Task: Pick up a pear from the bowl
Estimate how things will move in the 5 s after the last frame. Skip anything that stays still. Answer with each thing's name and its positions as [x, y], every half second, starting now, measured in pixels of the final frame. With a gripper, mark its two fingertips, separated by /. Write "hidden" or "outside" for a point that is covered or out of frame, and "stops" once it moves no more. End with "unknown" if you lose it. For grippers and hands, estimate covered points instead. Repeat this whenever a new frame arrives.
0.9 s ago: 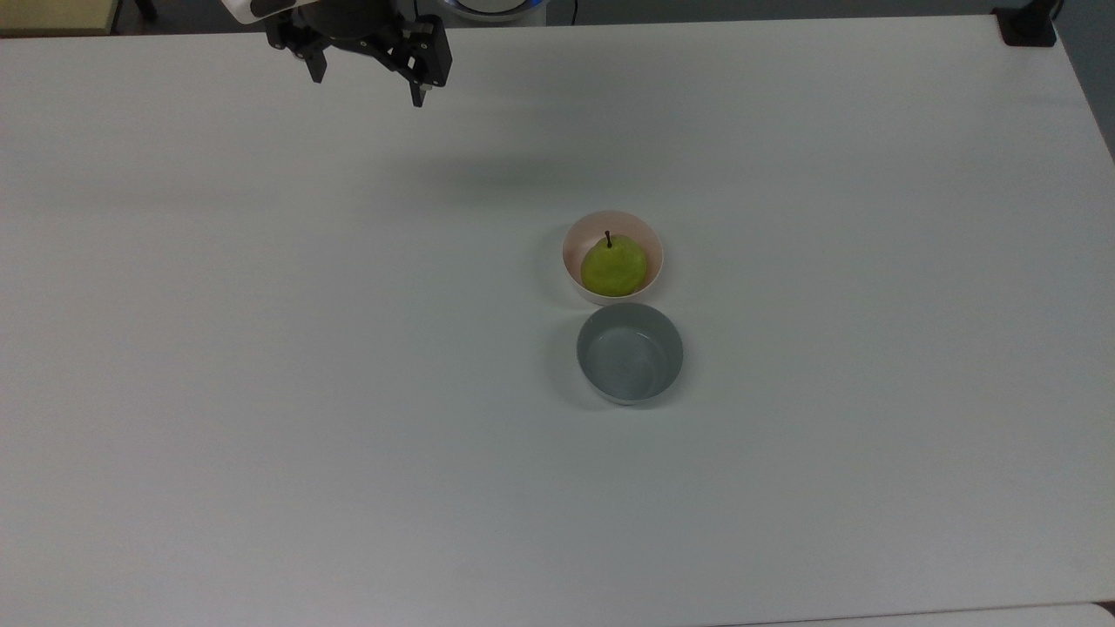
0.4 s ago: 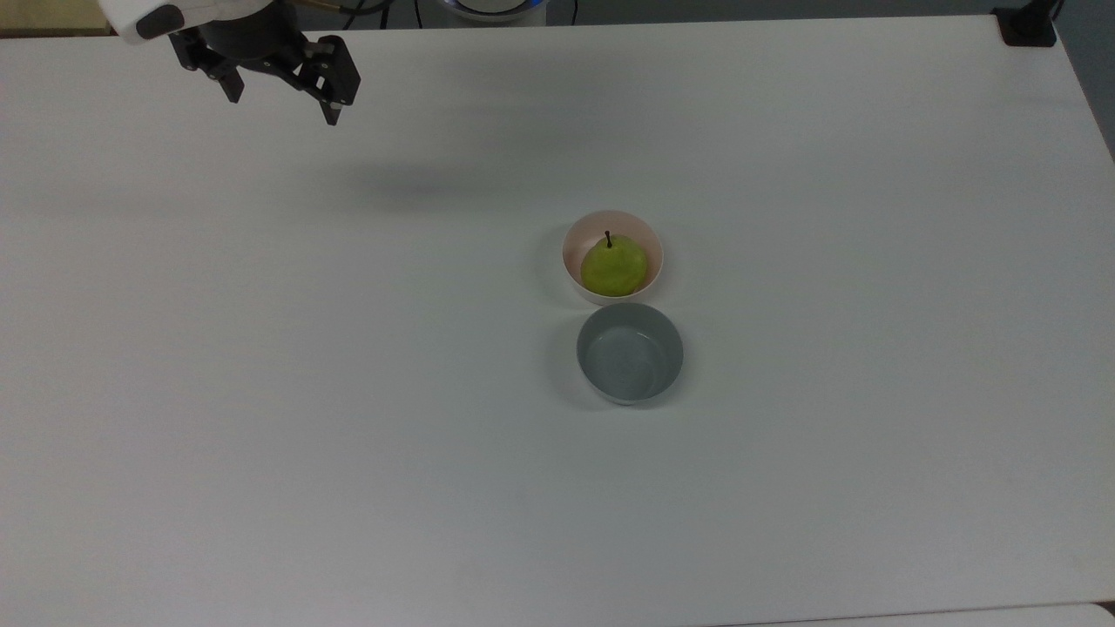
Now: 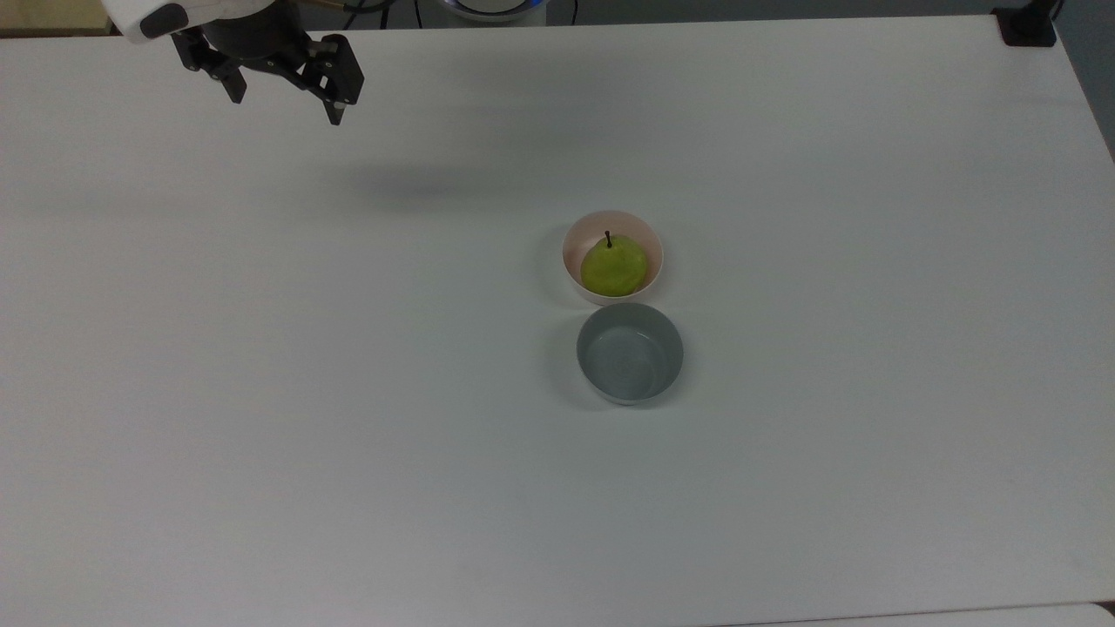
green pear: [613, 265] [613, 265] [613, 265] [613, 265] [611, 265] [604, 266] [603, 264] [600, 214] [533, 173] [434, 176] [404, 225]
gripper: [249, 96]/[336, 116] [295, 108]/[384, 122] [493, 128]/[583, 119] [541, 212]/[621, 199] [575, 253]/[643, 237] [582, 260]/[637, 245] [585, 260]/[634, 247] [577, 203]/[630, 189] [527, 152]/[585, 137] [376, 153]/[436, 140] [372, 211]/[429, 198]

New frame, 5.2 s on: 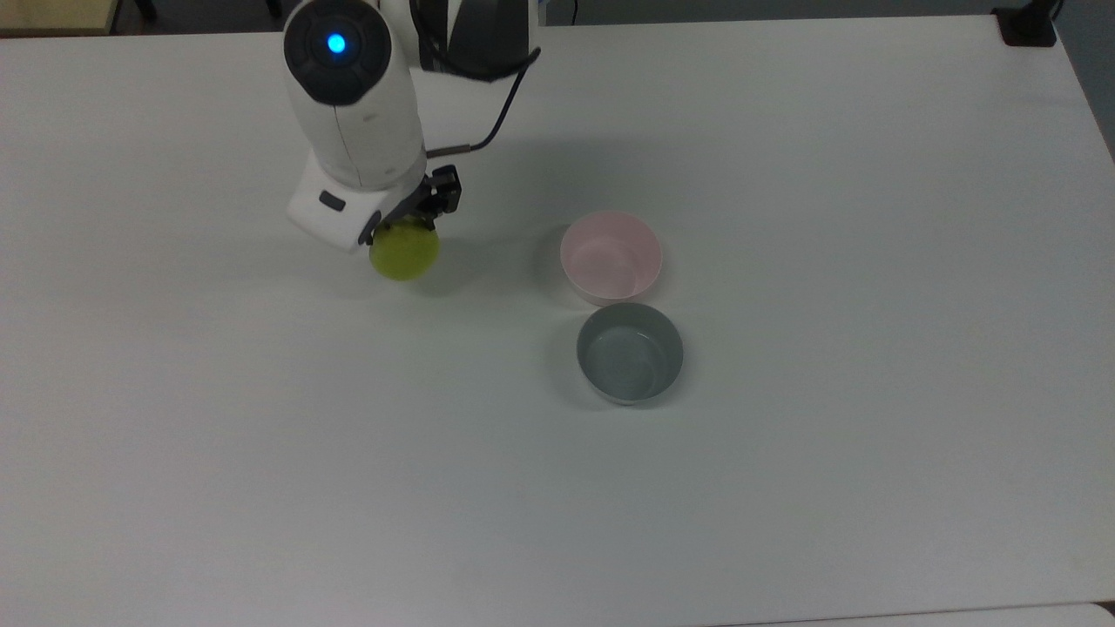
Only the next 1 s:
green pear: [404, 247] [407, 273] [408, 275]
gripper: [373, 235]/[427, 222] [380, 263]/[432, 252] [358, 256]/[437, 248]

